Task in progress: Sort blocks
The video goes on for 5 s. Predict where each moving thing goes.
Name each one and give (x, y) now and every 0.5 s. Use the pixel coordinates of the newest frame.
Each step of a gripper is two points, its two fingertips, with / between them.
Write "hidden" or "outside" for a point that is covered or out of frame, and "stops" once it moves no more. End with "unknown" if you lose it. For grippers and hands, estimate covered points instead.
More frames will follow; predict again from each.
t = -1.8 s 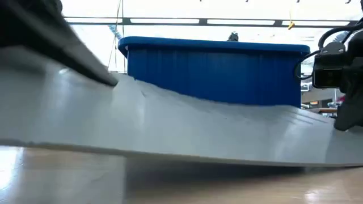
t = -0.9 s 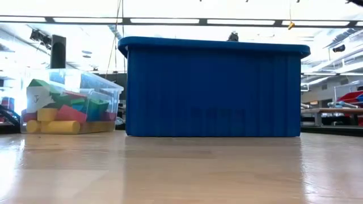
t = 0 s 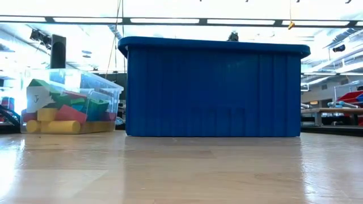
grey slotted divider panel: hidden hidden hidden hidden hidden hidden hidden (235, 57) (229, 60) (224, 61) (226, 63)

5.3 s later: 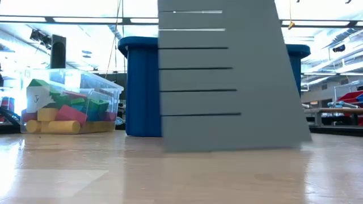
grey slotted divider panel: (227, 65) (237, 47) (240, 36) (244, 33) (252, 31) (262, 29) (284, 24) (278, 25) (257, 83) (235, 141) (227, 164)
robot's right gripper: outside outside outside outside outside/(297, 10) outside/(293, 7) outside outside outside (313, 1)/(296, 20) (361, 8)/(321, 27)

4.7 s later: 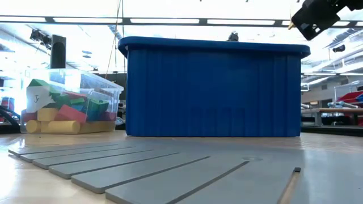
grey slotted divider panel: (227, 164) (227, 164) (227, 164) (227, 164) (227, 164) (231, 164) (242, 165) (255, 165) (259, 165) (272, 166) (263, 165)
robot's left gripper: outside (147, 23)/(151, 15) (126, 102)/(129, 101) (131, 115)/(142, 105) (121, 117)/(135, 107) (102, 148)/(115, 142) (111, 159)/(125, 152) (124, 155)/(138, 144) (131, 148)/(145, 138) (148, 123)/(161, 110) (160, 142)/(175, 120)
robot's right gripper: outside/(301, 17) outside/(328, 42) outside outside outside outside outside outside outside outside outside

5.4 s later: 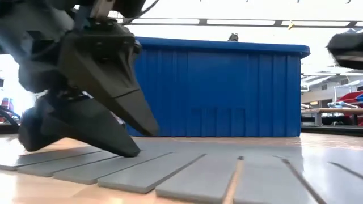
grey slotted divider panel: (227, 159) (205, 150) (205, 150) (205, 150) (205, 150) (209, 150) (212, 150) (212, 150) (207, 151) (204, 150) (201, 150)
robot's left gripper: (132, 165)/(151, 145) (128, 132)/(146, 115) (93, 85)/(106, 73) (64, 134)/(75, 125) (67, 147)/(79, 134) (76, 158)/(88, 146) (80, 156)/(92, 143) (78, 153)/(88, 140) (78, 151)/(88, 138) (82, 148)/(92, 135) (86, 145)/(95, 131)
robot's right gripper: outside (309, 111)/(297, 106) (327, 58)/(320, 71) outside outside outside outside outside outside outside (351, 61)/(351, 96)

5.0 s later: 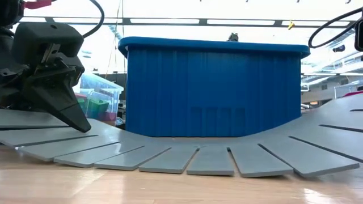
grey slotted divider panel: (201, 150) (203, 151) (196, 111) (215, 72) (228, 48) (231, 47) (234, 46) (247, 56) (260, 67) (261, 68) (256, 57)
robot's left gripper: (86, 145)/(95, 131) (88, 128)/(89, 126) (79, 98)/(79, 97) (101, 26)/(101, 24) outside outside outside outside outside outside (146, 20)/(145, 16)
robot's right gripper: (351, 61)/(351, 96) (358, 63)/(356, 93) outside outside outside outside outside/(346, 15) outside outside outside outside

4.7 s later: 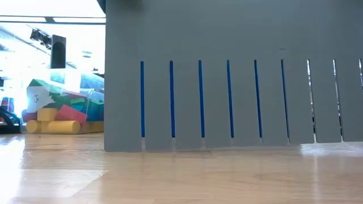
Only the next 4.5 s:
grey slotted divider panel: (261, 68) (247, 35) (226, 9) (217, 15) (207, 28) (202, 33) (199, 35) (195, 37) (194, 37) (191, 36)
large blue plastic bin: (213, 88) (213, 88) (213, 88) (213, 88) (213, 88) (208, 88) (201, 88) (193, 87) stops
robot's left gripper: (143, 14)/outside outside outside outside (151, 14)/(150, 13) (145, 20)/(145, 19) (143, 21)/(143, 21) (140, 24)/(140, 24) stops
robot's right gripper: outside outside outside outside outside (241, 9)/(241, 9) (239, 5)/(239, 5) (234, 13)/(234, 13) (233, 11)/(233, 11) (230, 8)/(230, 8)

